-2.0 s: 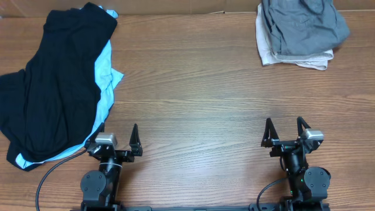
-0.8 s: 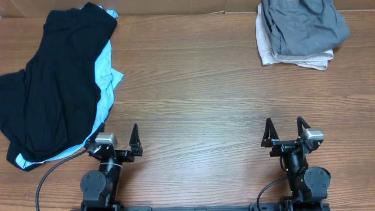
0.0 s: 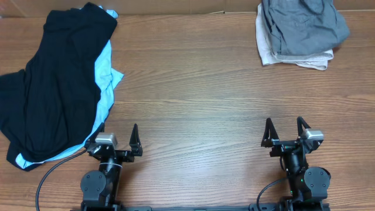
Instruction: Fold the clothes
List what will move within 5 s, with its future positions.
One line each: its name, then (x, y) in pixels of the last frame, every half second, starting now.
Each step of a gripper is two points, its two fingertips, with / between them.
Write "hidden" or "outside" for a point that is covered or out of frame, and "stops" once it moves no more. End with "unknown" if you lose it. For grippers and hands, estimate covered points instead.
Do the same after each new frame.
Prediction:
robot's left gripper: (105, 124)/(135, 125) (105, 124)/(135, 125) (105, 124)/(135, 125) (105, 124)/(135, 125) (107, 123)/(137, 125) (109, 123)/(139, 126) (111, 101)/(142, 104) (114, 78)/(145, 82) (108, 78)/(138, 83) (74, 96)/(99, 91) (84, 95)/(99, 92)
robot's right gripper: (268, 119)/(298, 118) (268, 119)/(298, 118) (271, 119)/(301, 119) (272, 118)/(301, 119) (272, 117)/(302, 116) (270, 118)/(302, 113) (268, 114)/(301, 106) (259, 97)/(287, 92) (249, 85)/(274, 85) (245, 82)/(268, 82) (246, 86)/(269, 86)

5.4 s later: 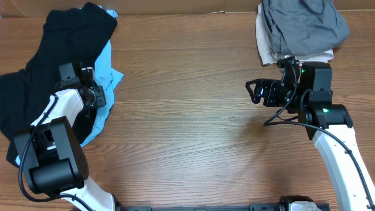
black T-shirt: (60, 83) (60, 83) (54, 77) (66, 76) (161, 67) (234, 59) (215, 54) (206, 52) (206, 53) (207, 58) (220, 71)
robot's left gripper: (92, 101)/(101, 99) (96, 99)/(96, 99) (81, 77)/(81, 77) (95, 52)/(96, 52) (176, 10)/(177, 10) outside outside outside outside (197, 4)/(197, 4) (188, 10)/(188, 11)
robot's right gripper: (247, 86)/(269, 86) (248, 86)/(270, 86) (248, 85)/(270, 86) (250, 85)/(268, 85) (265, 94)/(286, 94) (262, 100)/(286, 102) (237, 87)/(254, 83) (213, 93)/(228, 83) (203, 93)/(203, 93) (229, 96)/(229, 96) (267, 99)/(267, 99)

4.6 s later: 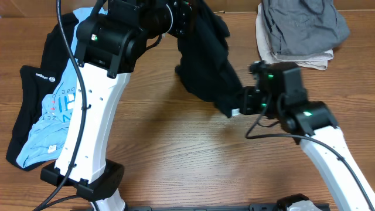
black T-shirt: (208, 60) (223, 73) (223, 96) (262, 151) (270, 143) (270, 138) stops
robot's left gripper: (194, 5)/(194, 5) (185, 11)/(186, 11) (130, 46)/(130, 46) (134, 26)/(135, 26) (162, 45)/(163, 45) (178, 68)/(183, 72) (231, 98)/(234, 105) (268, 107)/(277, 131) (262, 116)/(279, 134) (272, 122)/(284, 134) (267, 124)/(267, 124)
robot's right gripper: (239, 96)/(239, 96) (272, 99)/(272, 99) (297, 109)/(297, 109) (287, 92)/(287, 92) (287, 65)/(287, 65) (305, 52)/(331, 67) (317, 58)/(341, 76) (320, 59)/(344, 77) stops

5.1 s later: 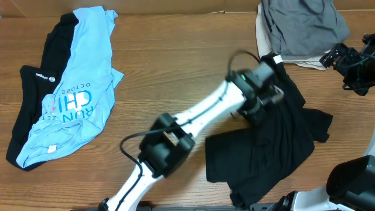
black T-shirt: (270, 138) (237, 116) (203, 97) (192, 95) (180, 91) (180, 91) (180, 91) (186, 91) (207, 92) (217, 93) (215, 93)
robot's left gripper: (257, 115)/(257, 115) (171, 38)/(172, 38) (131, 35)/(131, 35) (122, 32)/(122, 32) (116, 24)/(116, 24) (116, 28)/(116, 28) (116, 29)/(116, 29) (116, 30)/(116, 30) (127, 41)/(127, 41) (146, 35)/(147, 35) (137, 27)/(138, 27)
robot's right gripper: (321, 62)/(345, 81) (310, 62)/(333, 80) (251, 75)/(277, 83) (235, 114)/(257, 120) (223, 134)/(235, 137) (212, 142)/(223, 143) (221, 141)/(221, 141) (231, 134)/(231, 134) (273, 113)/(273, 113) (266, 90)/(281, 95) (205, 125)/(222, 120)

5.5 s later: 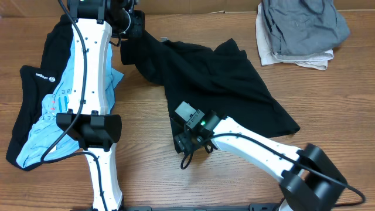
black T-shirt: (214, 93) (212, 93) (210, 93) (214, 93) (219, 94) (221, 95) (221, 95) (221, 95) (221, 95) (221, 95) (216, 87)
robot's left gripper: (140, 31)/(140, 31) (133, 40)/(133, 40) (129, 47)/(129, 47) (148, 58)/(149, 58) (166, 64)/(166, 64) stops
robot's right gripper: (186, 145)/(205, 133) (198, 140)/(218, 133) (215, 137)/(236, 135) (240, 121)/(260, 126) (254, 121)/(275, 126) (223, 121)/(246, 122) (212, 147)/(236, 147) (219, 165)/(240, 164) (220, 166)/(242, 168) (225, 166)/(246, 172) (233, 166)/(234, 166)

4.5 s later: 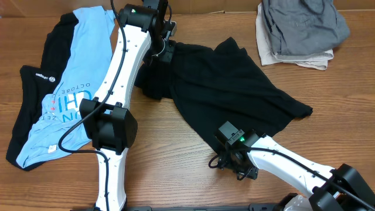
black T-shirt: (221, 95) (216, 87) (210, 78) (202, 70) (185, 64) (187, 87) (198, 54) (176, 2) (180, 20) (185, 38) (186, 53)
robot's left gripper: (166, 61)/(166, 61) (166, 61)/(166, 61) (150, 60)/(150, 60) (94, 27)/(94, 27) (55, 17)/(55, 17) (49, 15)/(49, 15) outside outside (94, 10)/(94, 10) (103, 53)/(103, 53) (109, 87)/(109, 87)
robot's right gripper: (225, 166)/(246, 172) (233, 166)/(234, 166) (238, 152)/(238, 152) (293, 77)/(293, 78) (349, 69)/(349, 69) (337, 61)/(337, 61) outside outside (278, 29)/(278, 29) (279, 56)/(279, 56) (280, 83)/(280, 83)

